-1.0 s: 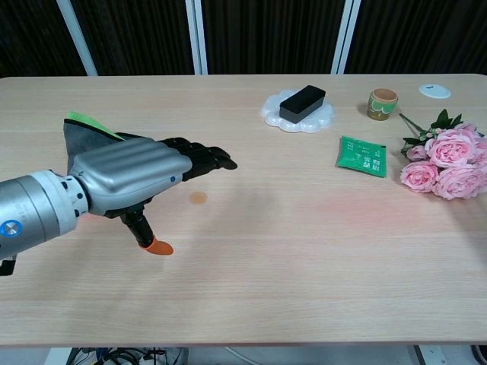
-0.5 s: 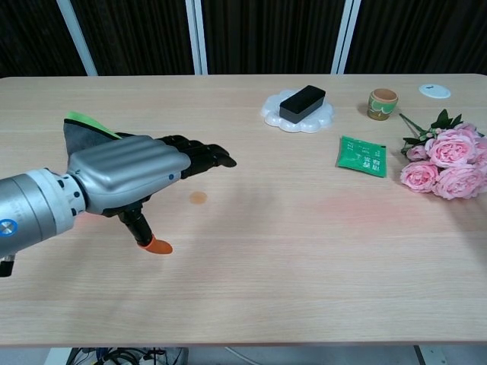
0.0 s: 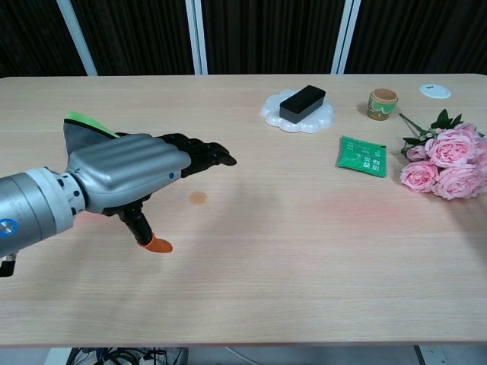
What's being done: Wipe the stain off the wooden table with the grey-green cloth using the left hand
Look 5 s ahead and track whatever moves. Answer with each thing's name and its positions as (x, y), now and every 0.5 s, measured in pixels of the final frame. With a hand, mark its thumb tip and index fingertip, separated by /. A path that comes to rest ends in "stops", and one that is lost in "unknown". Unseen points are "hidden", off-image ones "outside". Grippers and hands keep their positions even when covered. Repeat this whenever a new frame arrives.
grey-green cloth: (105, 151) (105, 151) (105, 151) (105, 151) (105, 151) (107, 152) (122, 149) (160, 133) (201, 176) (196, 182) (148, 163)
left robot hand: (171, 248)/(236, 163) (169, 241)/(232, 158) (136, 197)/(189, 123) (54, 161)/(104, 95) (51, 160)/(95, 105) (81, 165)/(116, 125) (101, 152)/(117, 132) (139, 134)/(152, 110) (179, 171)/(196, 148) (173, 183)/(192, 161) (128, 162)/(145, 142)

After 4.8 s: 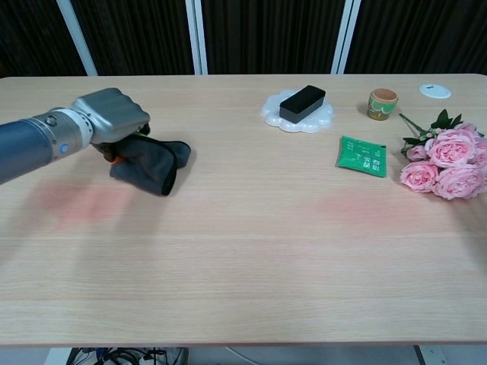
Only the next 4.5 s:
grey-green cloth: (148, 160) (148, 169) (226, 207) (255, 212) (152, 175) (96, 167) (142, 202) (183, 186) (175, 138) (150, 131)
left robot hand: (127, 159)/(145, 138) (129, 169)/(147, 148) (203, 205)/(226, 184) (231, 211)/(253, 189) (131, 176)/(149, 155) (73, 169)/(91, 147) (120, 208)/(147, 184) (161, 186)/(185, 162) (152, 134)/(171, 106) (99, 116)/(123, 64)

